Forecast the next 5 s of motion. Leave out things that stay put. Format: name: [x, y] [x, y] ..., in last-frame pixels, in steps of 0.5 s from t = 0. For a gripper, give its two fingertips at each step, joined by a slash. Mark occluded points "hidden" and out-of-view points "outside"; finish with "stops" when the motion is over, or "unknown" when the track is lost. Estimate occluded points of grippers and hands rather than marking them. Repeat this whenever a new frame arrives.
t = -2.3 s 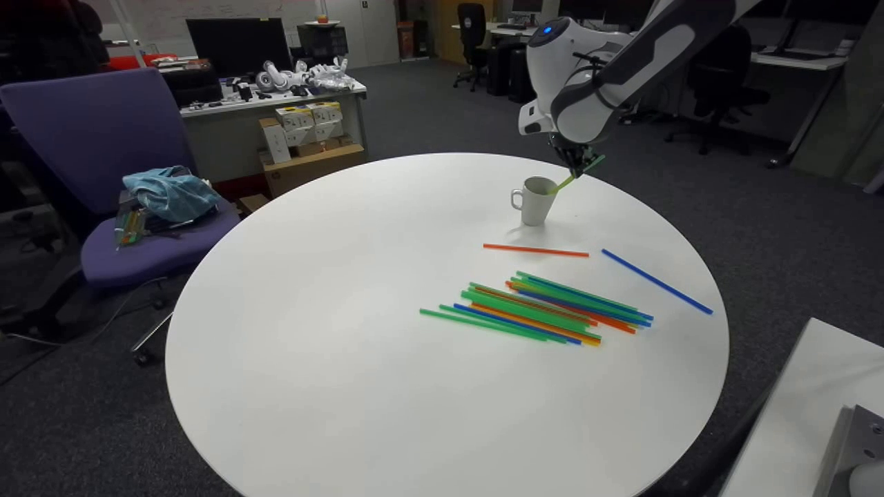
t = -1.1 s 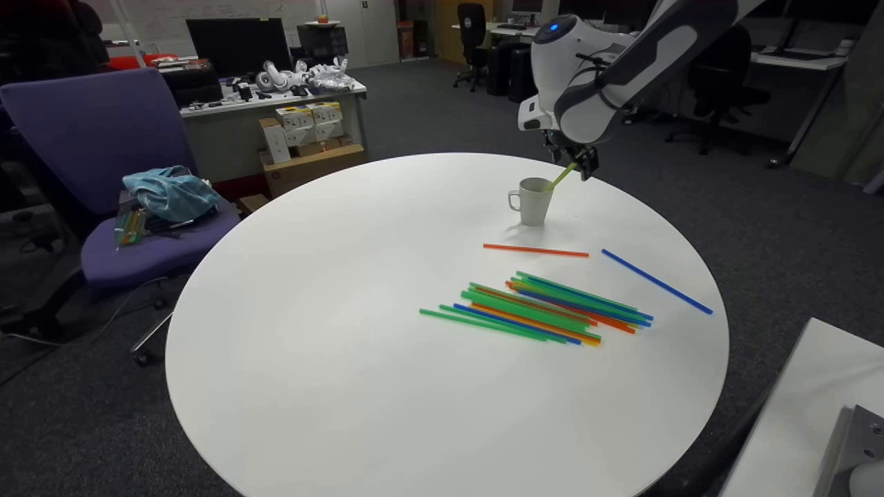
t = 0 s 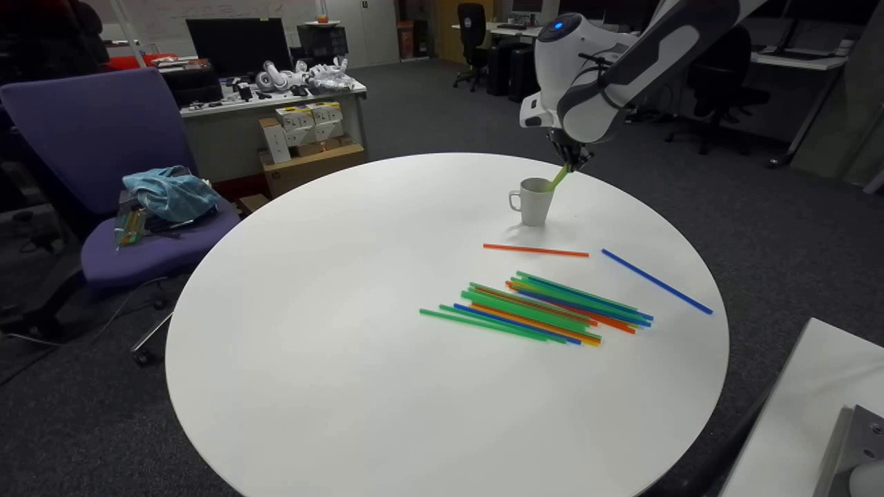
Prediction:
yellow straw: [552, 184] [542, 165] [513, 167] [457, 199] [400, 230] [385, 239] stops
green straw: [555, 184] [544, 165] [530, 153] [510, 150] [491, 146] [500, 188] [496, 201] [513, 189] [540, 202] [562, 236] [566, 247]
green straw: [557, 184] [545, 165] [530, 154] [513, 152] [495, 151] [504, 195] [499, 208] [514, 196] [540, 207] [562, 240] [566, 251]
gripper: [570, 170]/[572, 171] [555, 155]/[556, 156] [539, 128]/[540, 129] [516, 100]/[517, 102] [509, 113]/[510, 115] [534, 172]/[535, 173] [527, 193]/[527, 193] [528, 194]/[528, 195] [565, 204]/[565, 205] [585, 245]/[584, 246] [590, 260]/[589, 261]

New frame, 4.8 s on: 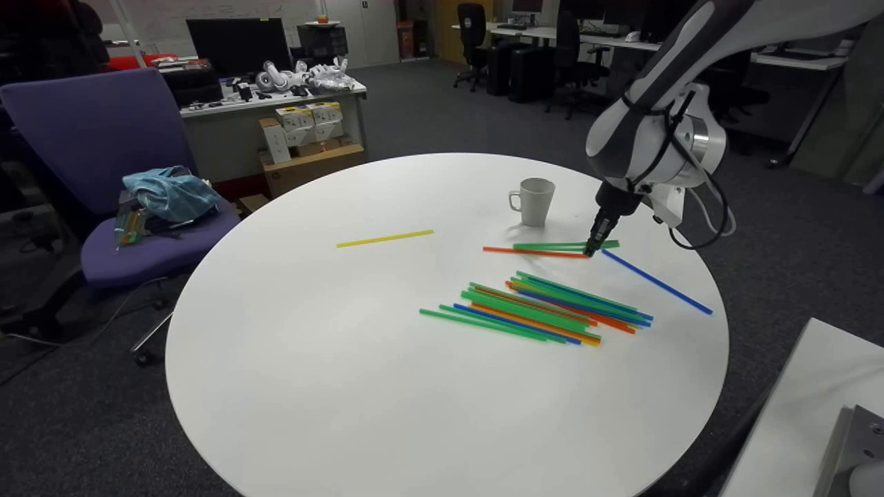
green straw: [566, 244] [566, 252] [570, 264] [594, 256] stops
green straw: [566, 248] [566, 255] [564, 277] stops
orange straw: [536, 253] [521, 268] [517, 273] stops
gripper: [588, 254]/[587, 255] [591, 264]/[590, 264] [593, 260]/[590, 269] [597, 252]/[590, 271] [605, 230]/[589, 250] [626, 252]/[598, 265] [617, 255]/[581, 261] [624, 251]/[590, 258] [625, 253]/[595, 262] [619, 257]/[593, 265] [626, 254]/[596, 265]

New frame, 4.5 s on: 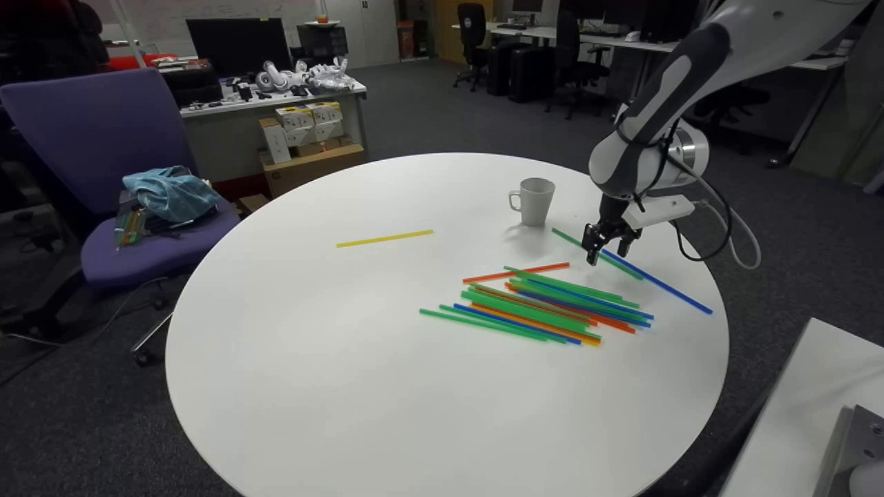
green straw: [598, 254] [596, 255] [594, 256] [592, 257] [579, 258] [554, 252] [535, 252] [527, 265] [528, 275] stops
blue straw: [656, 282] [654, 283] [652, 284] [650, 286] [634, 286] [613, 274] [596, 272] [592, 280] stops
gripper: [620, 256]/[593, 264] [627, 254]/[597, 265] [634, 256]/[604, 267] [620, 267]/[604, 274] [606, 267]/[605, 268] [579, 259]/[579, 259] [562, 258]/[562, 259] [557, 275]/[557, 275] [564, 267]/[557, 278] [567, 244]/[549, 262] [568, 255]/[538, 264]

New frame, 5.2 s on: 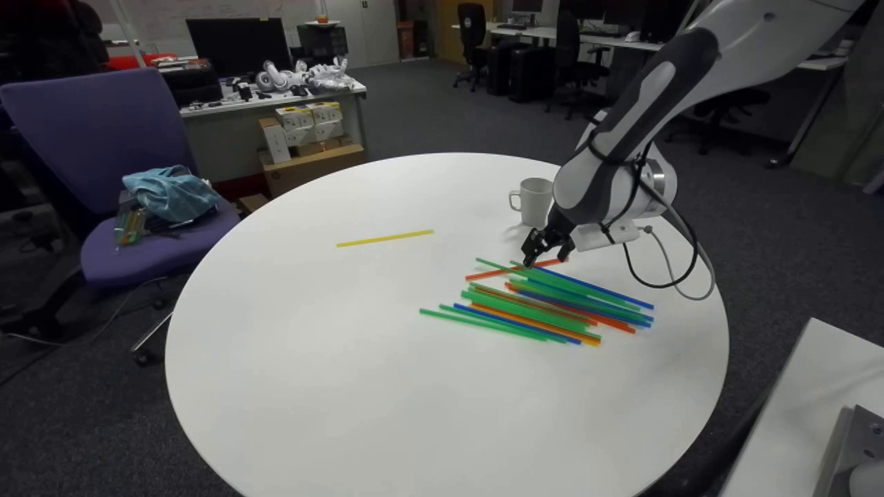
orange straw: [517, 269] [517, 269] [517, 269] [517, 269] [517, 269] [517, 269] [517, 269] [517, 269] [516, 268] [513, 260] [524, 247]
gripper: [559, 259]/[529, 266] [532, 241]/[511, 251] [533, 236]/[527, 251] [528, 225]/[533, 244] [522, 226]/[539, 248] [532, 235]/[555, 255] [537, 244]/[562, 263] [541, 252]/[557, 266] [547, 259]/[549, 261] [543, 250]/[543, 250] [557, 237]/[557, 237]

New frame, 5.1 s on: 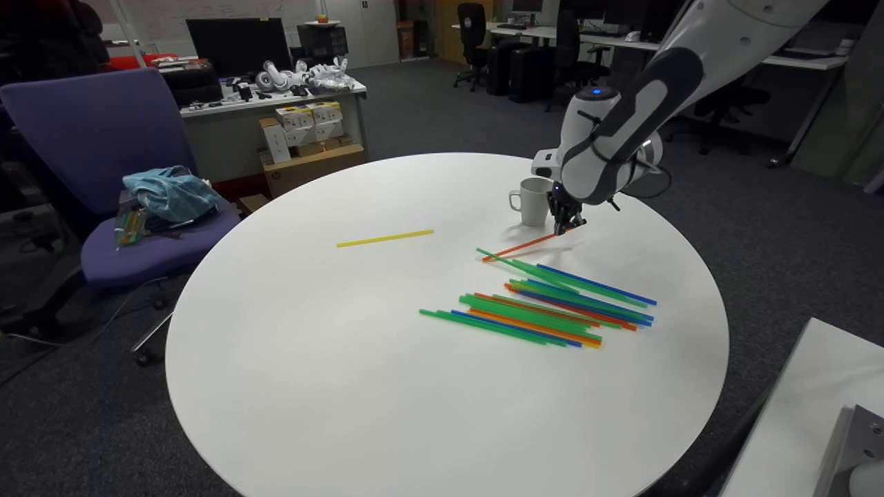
orange straw: [526, 246] [532, 248] [547, 263] [555, 274] [550, 274] [544, 260] [552, 251] [574, 269] [576, 285] [575, 297] [575, 297]
gripper: [558, 234]/[558, 234] [562, 235]/[562, 235] [578, 273]/[578, 274] [580, 291]/[580, 291] [572, 298]/[572, 298] [568, 270]/[568, 270] [588, 258]/[588, 258] [613, 277]/[613, 277] [616, 291]/[616, 294] [603, 279]/[602, 291] [538, 248]/[525, 261]

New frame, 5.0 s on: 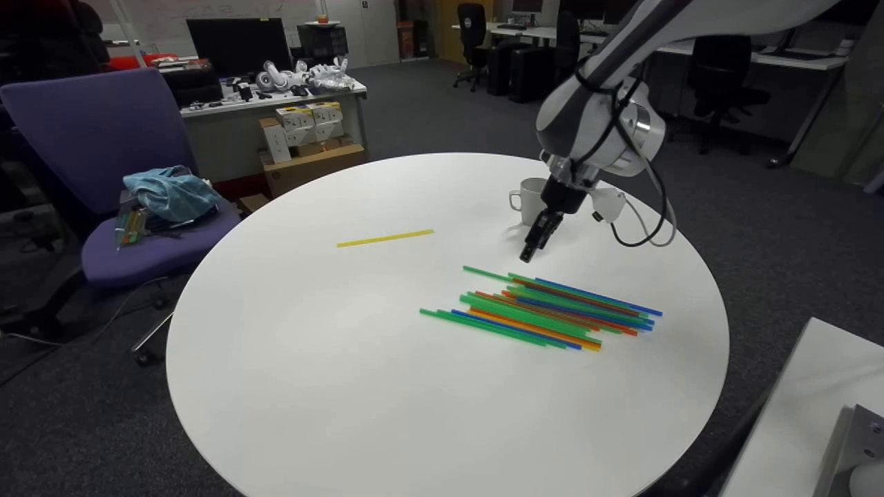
gripper: [538, 248]/[525, 261] [487, 225]/[459, 227] [462, 216]/[428, 214] [463, 219]/[429, 216] [477, 241]/[441, 240] [459, 243]/[426, 234] [446, 240]/[417, 227] [448, 242]/[422, 228] [441, 240]/[430, 233] [438, 233]/[438, 232] [443, 229]/[441, 228]

